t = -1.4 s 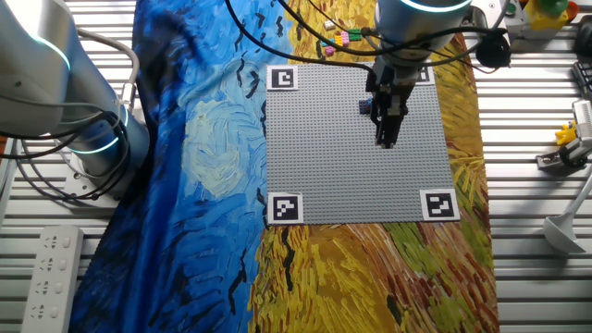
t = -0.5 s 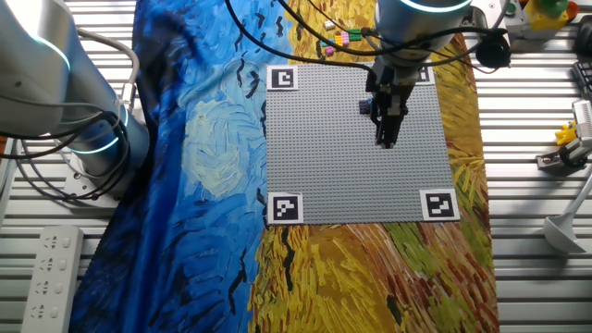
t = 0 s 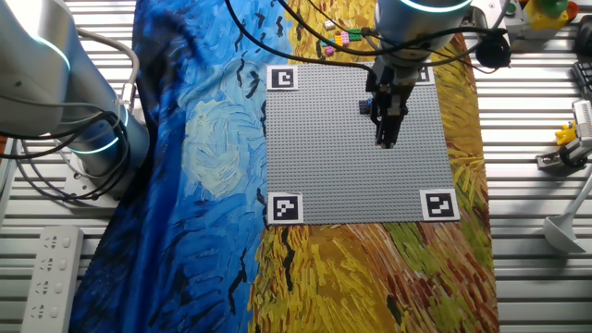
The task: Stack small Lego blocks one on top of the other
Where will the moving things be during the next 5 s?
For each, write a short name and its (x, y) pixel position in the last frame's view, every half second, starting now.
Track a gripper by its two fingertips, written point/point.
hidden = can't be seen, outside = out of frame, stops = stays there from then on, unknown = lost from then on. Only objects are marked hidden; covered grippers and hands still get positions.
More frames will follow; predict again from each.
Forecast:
gripper: (377, 92)/(381, 140) (377, 93)/(384, 139) (379, 109)/(389, 131) (384, 120)/(384, 121) (382, 91)/(382, 91) (381, 79)/(381, 79) (380, 77)/(380, 77) (370, 46)/(370, 46) (368, 43)/(369, 45) (365, 37)/(370, 46) (357, 24)/(366, 38)

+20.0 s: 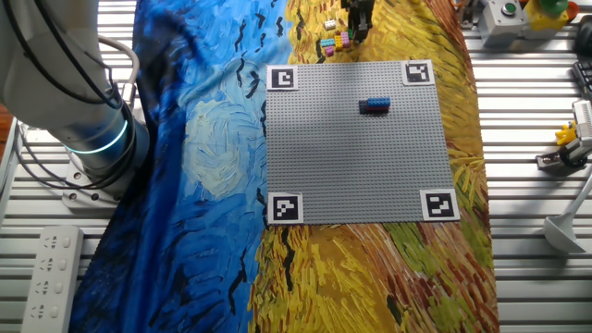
green Lego brick: (354, 35) (354, 34) (354, 33) (353, 32) (357, 31) (360, 32) (362, 37) (365, 43) (367, 54) (369, 70) (370, 71)
gripper: (354, 28)/(356, 42) (355, 27)/(357, 41) (355, 27)/(358, 41) (356, 29)/(357, 39) (358, 27)/(360, 37) (363, 28)/(366, 38) (368, 41)/(372, 50) (368, 43)/(373, 52) (372, 51)/(375, 61) (371, 67)/(376, 77) (372, 67)/(376, 76)

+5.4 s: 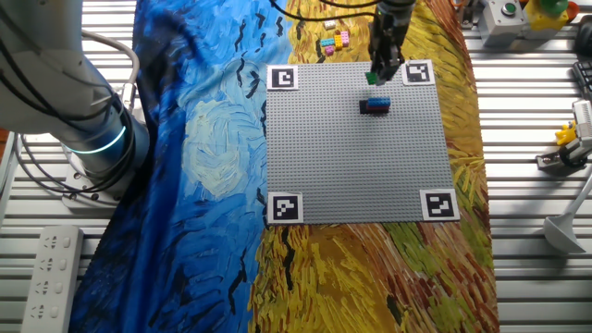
green Lego brick: (373, 78) (376, 83) (378, 87) (380, 92) (382, 99) stops
gripper: (377, 76)/(381, 85) (380, 83)/(385, 92) (381, 83)/(385, 92) (384, 89)/(388, 98) (385, 94)/(388, 104) stops

